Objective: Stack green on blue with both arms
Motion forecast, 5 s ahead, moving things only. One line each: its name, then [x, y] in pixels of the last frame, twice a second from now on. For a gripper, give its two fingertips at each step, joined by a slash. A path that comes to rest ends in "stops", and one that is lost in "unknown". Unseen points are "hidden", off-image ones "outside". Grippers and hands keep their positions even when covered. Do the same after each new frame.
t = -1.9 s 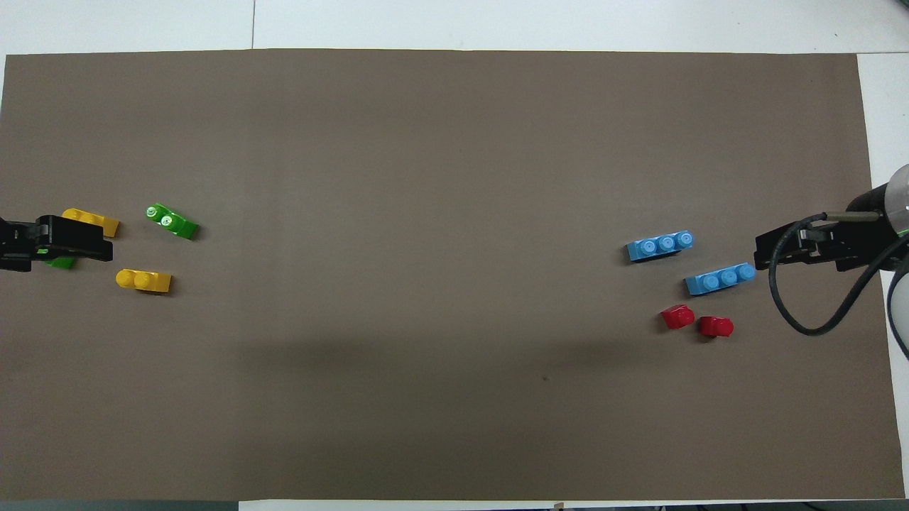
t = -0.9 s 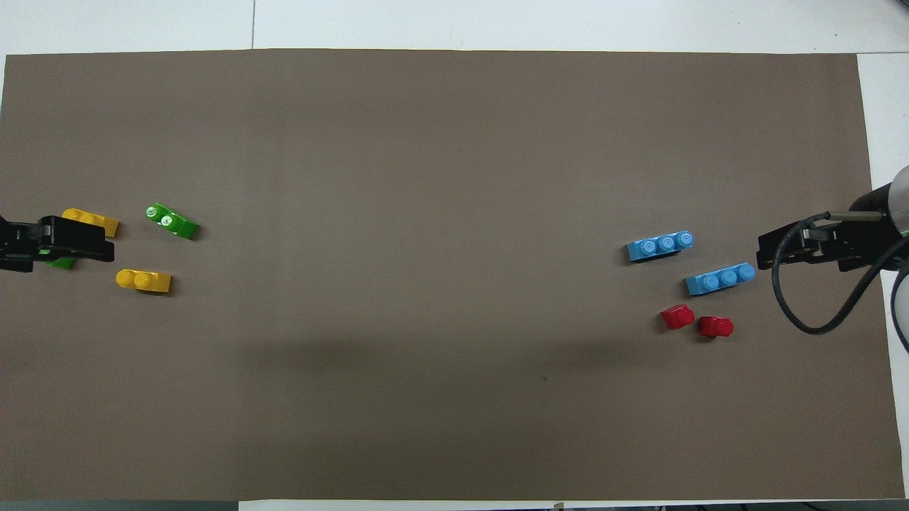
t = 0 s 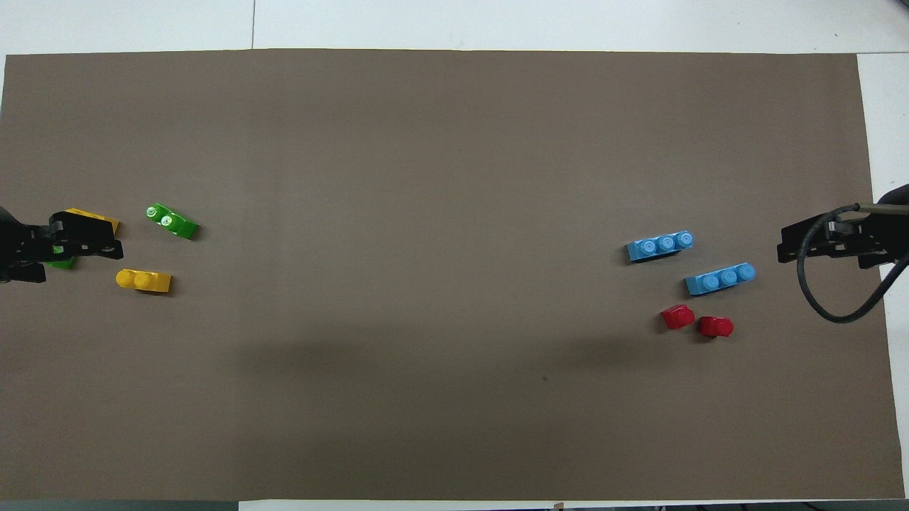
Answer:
robot's left gripper: [115, 249]/[43, 274] [130, 245]/[71, 282] [131, 221]/[90, 270] [142, 208]/[109, 257] [137, 194]/[109, 241] [145, 182]/[118, 228] [156, 185]/[133, 231] [167, 194]/[145, 239] [171, 198]/[149, 243] [168, 211]/[159, 229] [166, 204]/[158, 220]
robot's right gripper: [862, 259]/[785, 254] [864, 253]/[787, 247] [872, 245]/[797, 226] [823, 222]/[759, 194] [792, 215]/[736, 181] [758, 212]/[709, 173] [740, 220]/[695, 178] [719, 231]/[687, 181] [717, 236]/[689, 185] [714, 238]/[689, 187] [702, 245]/[682, 194]

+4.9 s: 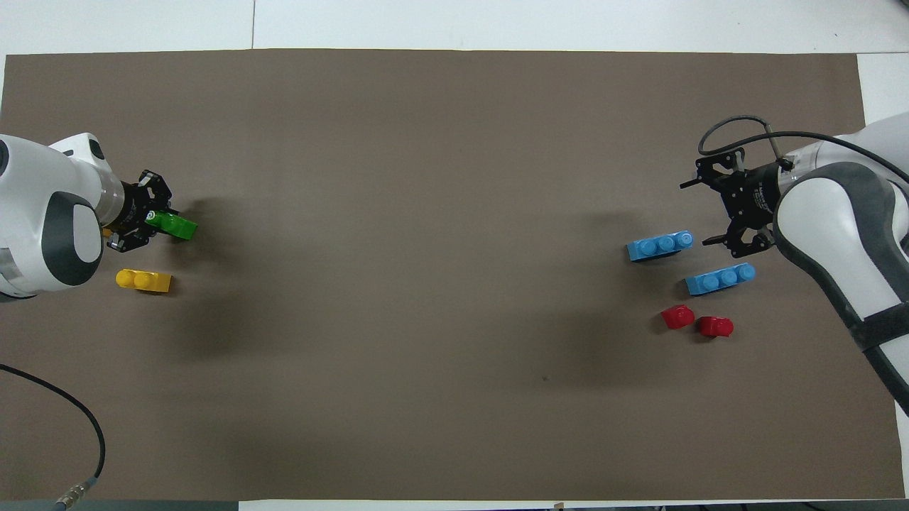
green toy brick: [172, 224] [168, 210] [195, 213] [260, 223] [281, 227] [283, 227] [283, 227] [283, 227] [283, 227] [285, 228] [292, 229]
blue toy brick: [659, 246] [659, 246] [659, 246] [659, 246] [659, 246] [658, 244] [656, 240] [650, 240] [573, 239] [503, 245] [447, 266]
robot's left gripper: [167, 206]/[159, 222] [166, 196]/[158, 214] [189, 202]/[184, 222] [256, 213]/[255, 235] [273, 217]/[273, 239] [273, 217]/[273, 239] [273, 217]/[273, 239] [273, 217]/[273, 239] [273, 217]/[273, 239] [273, 217]/[273, 239] [284, 220]/[284, 242]
robot's right gripper: [701, 244]/[682, 192] [700, 253]/[682, 202] [699, 256]/[682, 207] [698, 254]/[681, 205] [693, 253]/[677, 204] [686, 251]/[672, 206] [674, 244]/[666, 218] [672, 241]/[664, 223] [616, 227]/[609, 208] [530, 253]/[525, 232] [465, 275]/[462, 254]

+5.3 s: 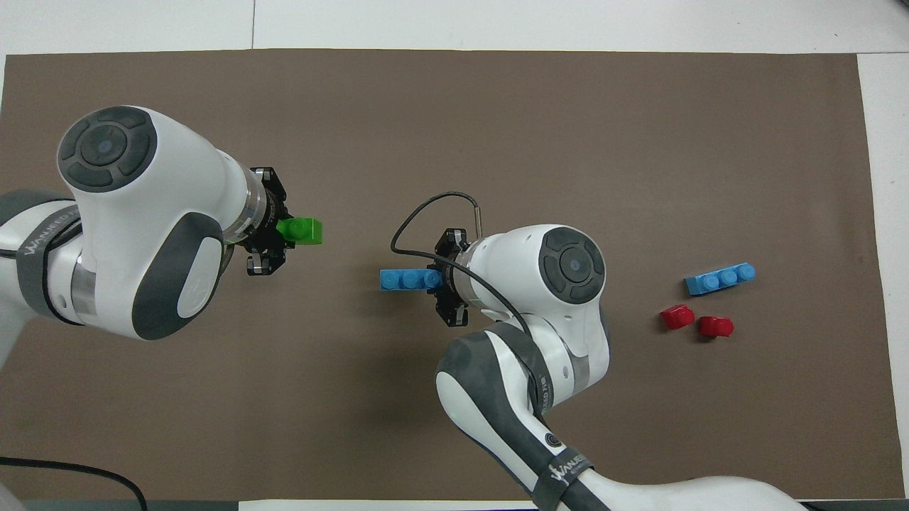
green toy brick: [297, 230] [310, 238] [324, 252] [351, 275] [376, 302] [394, 318] [395, 311] [398, 311] [404, 314] stops
blue toy brick: [411, 280] [403, 297] [403, 306] [405, 310] stops
robot's left gripper: [286, 221]/[286, 242] [299, 228]/[298, 250] [312, 239]/[311, 260] [339, 270]/[339, 291] [368, 292]/[368, 312] [381, 307]/[382, 327] [383, 302]/[385, 321] [385, 301]/[388, 320] [389, 304]/[392, 323] [390, 304]/[393, 323] [391, 303]/[394, 333]
robot's right gripper: [433, 288]/[432, 267] [424, 306]/[424, 287] [418, 317]/[418, 298] [427, 321]/[427, 302] stops

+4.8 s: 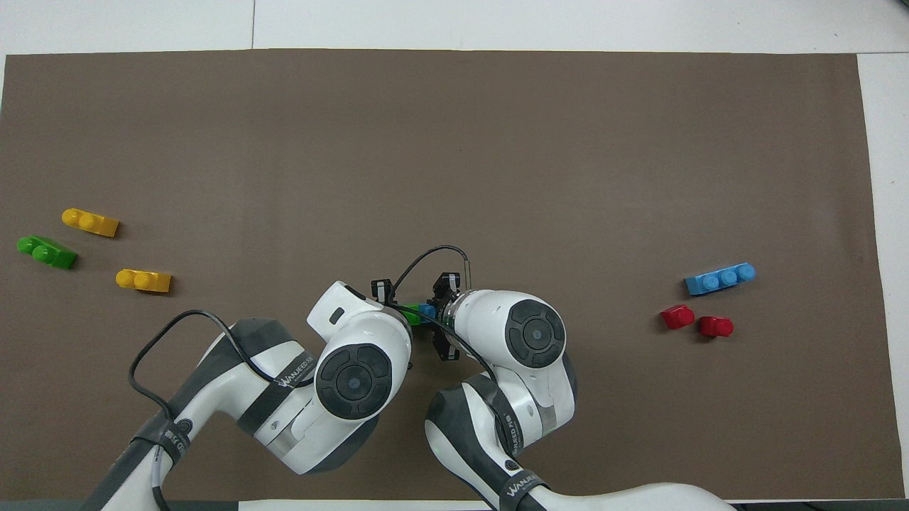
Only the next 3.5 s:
robot's left gripper: [390, 304]/[393, 322] [391, 296]/[396, 347] [382, 290]/[388, 343] [336, 268]/[344, 323] [287, 246]/[289, 303] [235, 233]/[218, 288] [169, 232]/[119, 274] [117, 256]/[46, 271]
robot's right gripper: [430, 322]/[430, 303] [430, 321]/[430, 303] [446, 314]/[449, 285] [466, 311]/[471, 265] [564, 289]/[545, 239] [697, 259]/[646, 230] [803, 243]/[732, 233] [828, 250]/[753, 240]

